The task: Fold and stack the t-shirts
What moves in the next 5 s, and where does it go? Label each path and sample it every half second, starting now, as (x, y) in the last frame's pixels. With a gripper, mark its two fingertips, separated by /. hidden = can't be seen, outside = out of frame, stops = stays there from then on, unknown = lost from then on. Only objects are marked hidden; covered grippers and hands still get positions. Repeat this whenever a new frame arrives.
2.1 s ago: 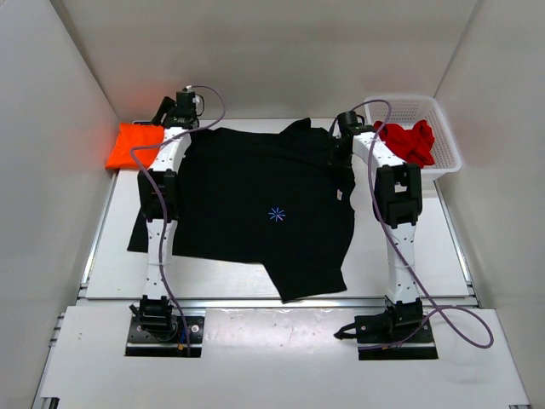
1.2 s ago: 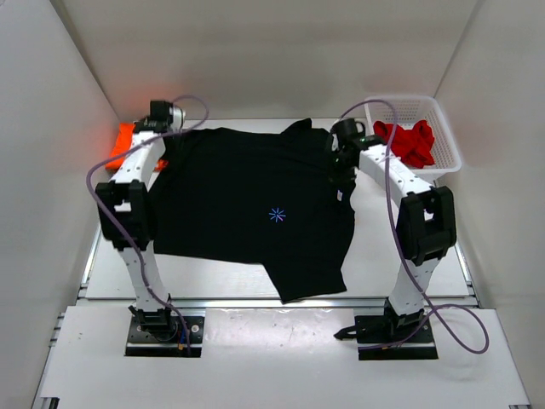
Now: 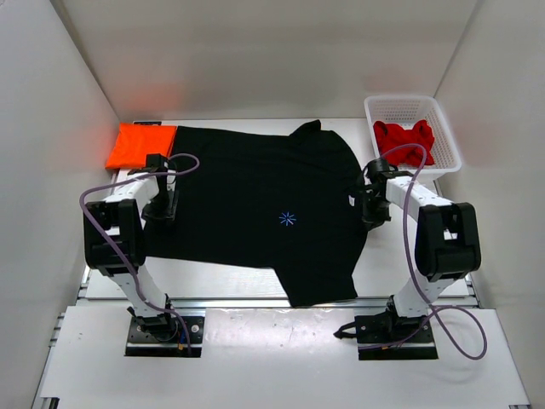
black t-shirt: (264, 208) (264, 208) (264, 208) (263, 208) (262, 208) (263, 207) (266, 203) (263, 195) (262, 187) stops
robot's left gripper: (152, 223)/(168, 225) (137, 243)/(153, 240) (135, 244)/(150, 239) (135, 244)/(145, 241) (142, 242)/(142, 242) (145, 249)/(145, 249) (149, 262)/(149, 262) (152, 217)/(152, 217) (154, 201)/(154, 201) (157, 198)/(157, 198) (139, 188)/(166, 188)
robot's right gripper: (367, 228)/(367, 228) (344, 249)/(353, 249) (345, 274)/(361, 277) (337, 283)/(353, 286) (340, 295)/(352, 297) (355, 275)/(355, 275) (393, 248)/(393, 248) (357, 211)/(357, 211) (360, 183)/(360, 183) (359, 179)/(359, 179) (349, 159)/(360, 163)

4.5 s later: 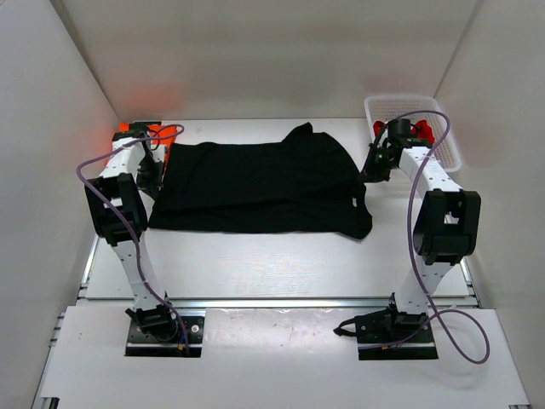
black t-shirt: (262, 185) (262, 185) (262, 185) (262, 185) (262, 186) (262, 198) (262, 209) (261, 217) stops
robot's left gripper: (157, 199)/(157, 199) (141, 189)/(168, 189) (133, 227)/(160, 224) (139, 223)/(165, 216) (156, 217)/(158, 217) (155, 231)/(156, 231) (121, 245)/(149, 247) (132, 205)/(155, 216) (213, 173)/(226, 193) (312, 200)/(311, 228) (337, 221)/(337, 247)
robot's right gripper: (359, 179)/(359, 179) (350, 160)/(361, 164) (355, 208)/(366, 213) (359, 221)/(368, 227) (358, 229)/(359, 231) (375, 239)/(375, 239) (386, 249)/(391, 255) (351, 198)/(360, 202) (348, 200)/(355, 204) (348, 193)/(352, 197) (349, 197)/(355, 201)

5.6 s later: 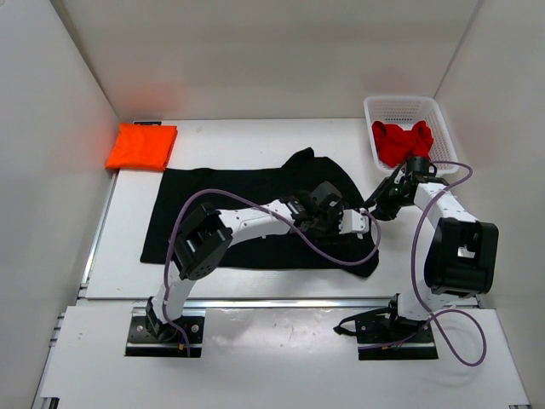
robot's left gripper: (335, 223)/(336, 243) (331, 228)/(331, 244) (328, 231)/(328, 248) (329, 227)/(330, 241) (329, 239)/(329, 241) (331, 220)/(331, 220) (317, 179)/(317, 179) (311, 184)/(311, 184) (306, 183)/(306, 183) (284, 170)/(304, 188) (146, 173)/(176, 172)
robot's right gripper: (361, 208)/(366, 214) (360, 210)/(364, 214) (360, 214)/(364, 219) (361, 215)/(365, 219) (360, 217)/(364, 221) (360, 225)/(365, 229) (352, 241)/(359, 246) (352, 254)/(355, 256) (362, 231)/(362, 231) (368, 224)/(374, 229) (371, 252)/(382, 260)

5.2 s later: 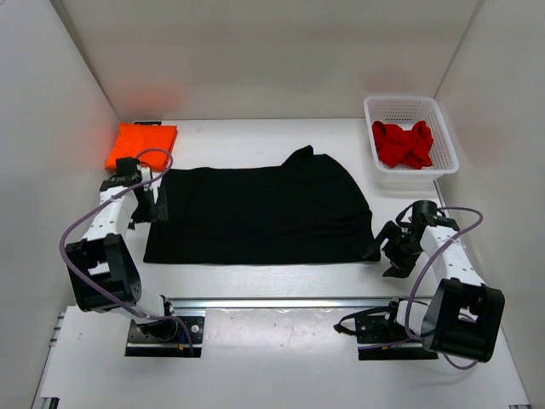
black t-shirt: (262, 214) (262, 214) (262, 214) (262, 220) (263, 227) stops
robot's left gripper: (134, 227)/(164, 223) (130, 252)/(157, 244) (138, 256)/(158, 249) (149, 251)/(152, 251) (124, 267)/(152, 265) (147, 174)/(175, 184) (294, 191)/(308, 205) (302, 197)/(316, 209) (297, 201)/(310, 211) (295, 202)/(308, 212) (288, 201)/(302, 211)
robot's right gripper: (365, 257)/(381, 272) (364, 254)/(374, 263) (371, 255)/(371, 255) (376, 257)/(376, 257) (377, 268)/(382, 274) (369, 220)/(378, 226) (351, 203)/(358, 207) (349, 200)/(356, 203) (347, 204)/(356, 207) (361, 203)/(371, 207) (346, 177)/(356, 179)

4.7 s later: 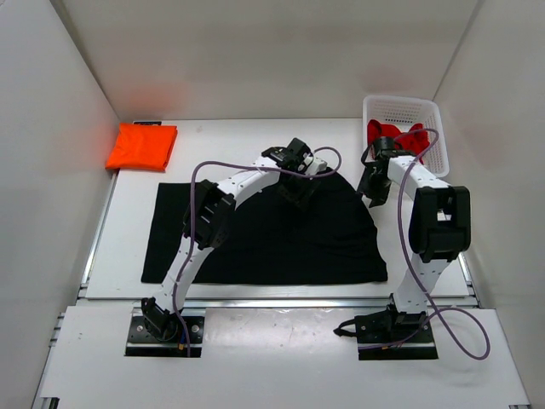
robot's left gripper: (293, 202)/(306, 211) (282, 199)/(296, 208) (276, 193)/(292, 202) (290, 200)/(303, 209) (293, 206)/(304, 214) (291, 213)/(307, 221) (291, 208)/(307, 215) (295, 204)/(307, 210) (300, 209)/(304, 211) (300, 204)/(302, 205) (299, 201)/(300, 202)
robot's right gripper: (360, 201)/(368, 204) (342, 163)/(351, 165) (355, 166)/(365, 168) (344, 181)/(350, 182) (346, 198)/(354, 201) (342, 205)/(352, 209) (343, 207)/(353, 211) (345, 203)/(357, 207) (347, 204)/(349, 205) (349, 203)/(349, 203) (348, 189)/(348, 189)

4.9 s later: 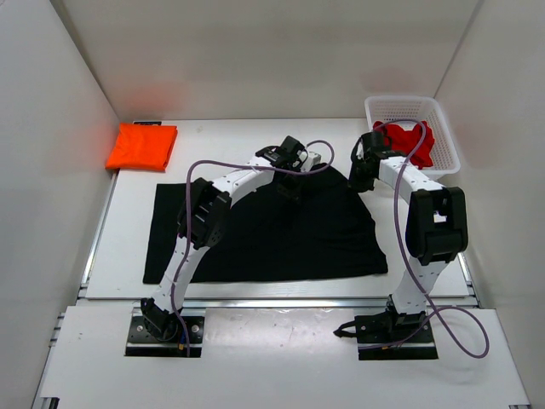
black t-shirt: (264, 228) (264, 227) (264, 225) (264, 225) (264, 225) (264, 225) (264, 225) (266, 226) (275, 231) (278, 233) (278, 233)
robot's left gripper: (299, 202)/(300, 203) (299, 195)/(300, 196) (296, 197)/(298, 197) (281, 189)/(303, 200) (226, 150)/(253, 160) (128, 232)/(158, 230) (127, 262)/(156, 254) (136, 261)/(163, 256) (136, 268)/(163, 266) (125, 235)/(153, 234) (152, 188)/(177, 183)
robot's right gripper: (348, 190)/(348, 190) (350, 185)/(350, 185) (347, 178)/(347, 178) (342, 174)/(354, 177) (363, 217)/(380, 224) (366, 266)/(381, 277) (371, 257)/(384, 269) (376, 262)/(376, 262) (385, 267)/(386, 268) (371, 224)/(381, 231) (330, 155)/(343, 159)

